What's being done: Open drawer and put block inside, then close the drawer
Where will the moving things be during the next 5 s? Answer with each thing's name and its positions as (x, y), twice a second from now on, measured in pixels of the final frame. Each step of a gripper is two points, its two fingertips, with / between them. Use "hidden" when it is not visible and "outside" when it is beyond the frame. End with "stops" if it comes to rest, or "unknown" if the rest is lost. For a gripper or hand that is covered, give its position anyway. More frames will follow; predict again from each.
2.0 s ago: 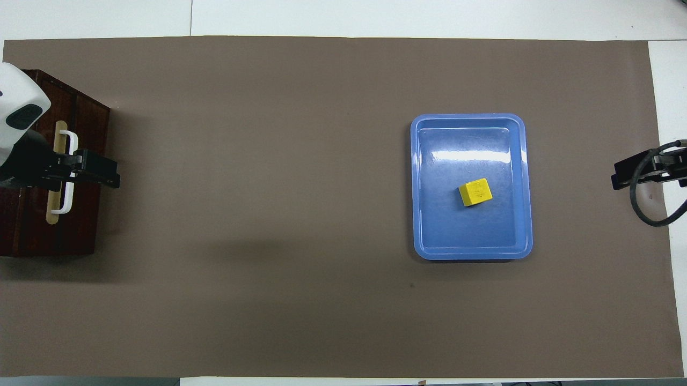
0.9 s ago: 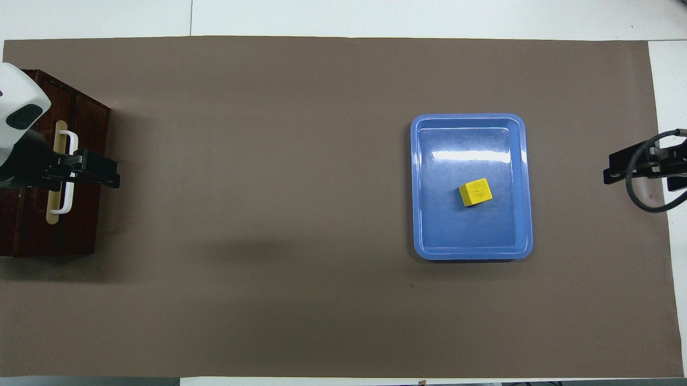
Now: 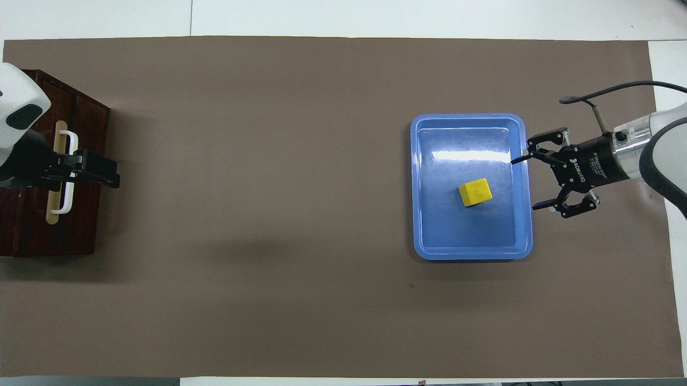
yellow block: (476, 192) (476, 192) (476, 192) (476, 192) (476, 192) (475, 192) (476, 190) (490, 165) (497, 164) stops
robot's left gripper: (114, 181)/(58, 184) (114, 181)/(58, 184) (114, 181)/(58, 184) (114, 181)/(58, 184) (114, 181)/(58, 184) (114, 181)/(58, 184) (114, 181)/(58, 184) (114, 181)/(58, 185) (109, 178)/(52, 184) (105, 159)/(46, 159) (119, 147)/(67, 144)
robot's right gripper: (533, 205)/(513, 164) (515, 209)/(502, 170) (504, 209)/(491, 172) (497, 203)/(485, 166) (491, 206)/(478, 170) (488, 205)/(477, 174) (484, 199)/(477, 178) (500, 174)/(493, 149) (508, 176)/(501, 149) stops

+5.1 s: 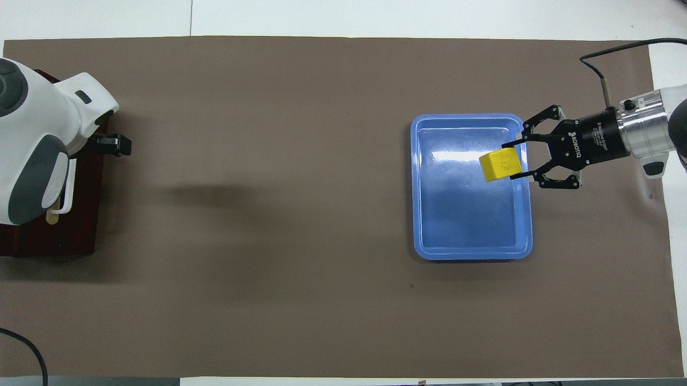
yellow block: (500, 164) (501, 162) (501, 160) (502, 159) (507, 164) (517, 173) (522, 189) (523, 203) (522, 203) (413, 178) (364, 174)
wooden drawer with white handle: (19, 169) (19, 169) (19, 169) (22, 169) (36, 168) (58, 167) (75, 166) stops
robot's left gripper: (119, 148)/(67, 144) (111, 156)/(60, 153) (109, 161)/(58, 157) (116, 163)/(67, 159) (141, 163)/(93, 155) (164, 163)/(118, 154) (176, 165)/(131, 154) (196, 155)/(146, 148) (241, 141)/(196, 168) (269, 150)/(249, 199) (276, 148)/(273, 202)
robot's right gripper: (511, 174)/(503, 147) (511, 172)/(504, 145) (511, 171)/(504, 144) (512, 171)/(505, 144) (519, 175)/(511, 146) (532, 192)/(523, 160) (533, 208)/(525, 175) (533, 216)/(525, 184) (515, 203)/(510, 170) (420, 192)/(419, 159) (350, 187)/(350, 157)

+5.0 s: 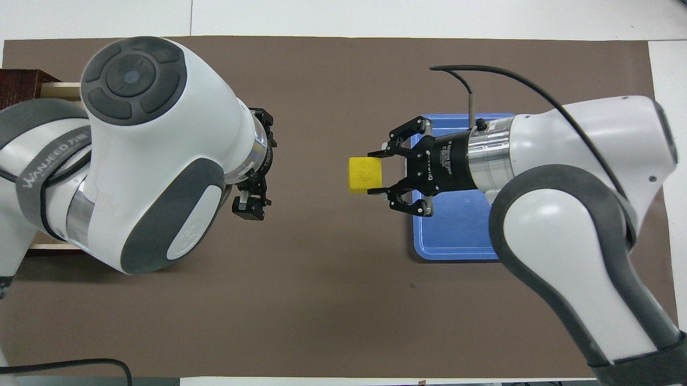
yellow block: (365, 174) (322, 174) (319, 175) (319, 175) (319, 175) (319, 171) (305, 158) (232, 143) (102, 135) (66, 141) (80, 155)
robot's left gripper: (276, 148)/(273, 202) (295, 151)/(292, 205) (294, 150)/(290, 200) (306, 154)/(303, 204) (308, 160)/(306, 194) (308, 159)/(306, 189) (304, 149)/(303, 178) (215, 112)/(214, 142) (83, 117)/(79, 146) (54, 126)/(50, 154) (80, 147)/(75, 172)
robot's right gripper: (351, 187)/(351, 157) (325, 190)/(326, 160) (325, 189)/(325, 159) (325, 189)/(325, 159) (324, 190)/(325, 160) (325, 188)/(325, 159) (334, 193)/(339, 143) (472, 159)/(476, 106) (565, 194)/(544, 141) (663, 203)/(615, 172) outside/(669, 174)

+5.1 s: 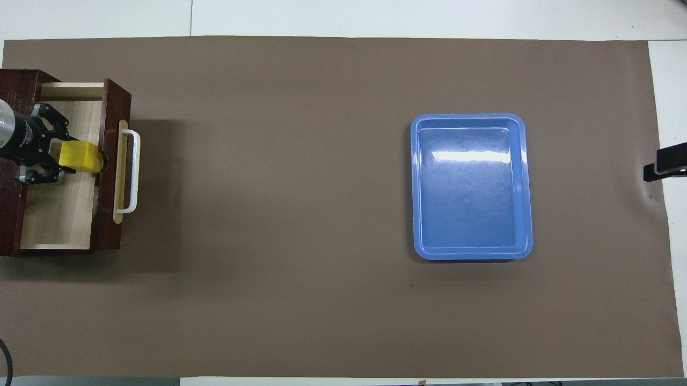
wooden drawer with white handle: (76, 166) (76, 166) (76, 166) (76, 166) (73, 167) (49, 168) (27, 169) (20, 169) stops
robot's left gripper: (81, 147)/(76, 172) (82, 143)/(76, 176) (94, 111)/(82, 158) (138, 144)/(126, 188) (120, 147)/(112, 192) (93, 140)/(84, 185) (66, 140)/(55, 184) (51, 142)/(39, 186) (79, 111)/(59, 156) (101, 131)/(53, 163) (95, 161)/(33, 166)
robot's right gripper: outside/(672, 174) outside/(654, 180) outside/(641, 184) outside/(636, 184) outside/(637, 184) outside/(638, 183) outside/(638, 183) outside/(638, 183) outside/(643, 183) stops

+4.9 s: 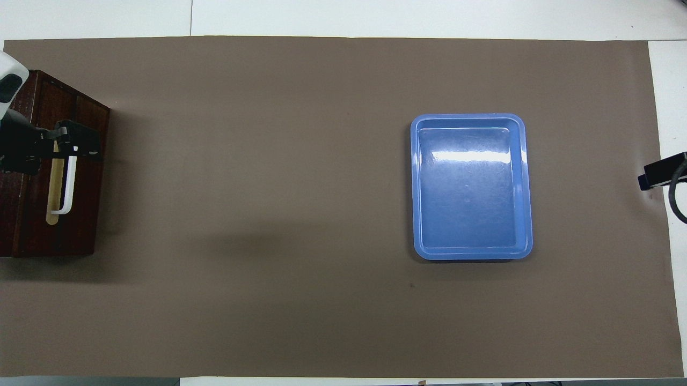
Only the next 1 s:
robot's left gripper: (94, 156)/(33, 165) (104, 166)/(43, 168) (119, 174)/(61, 177)

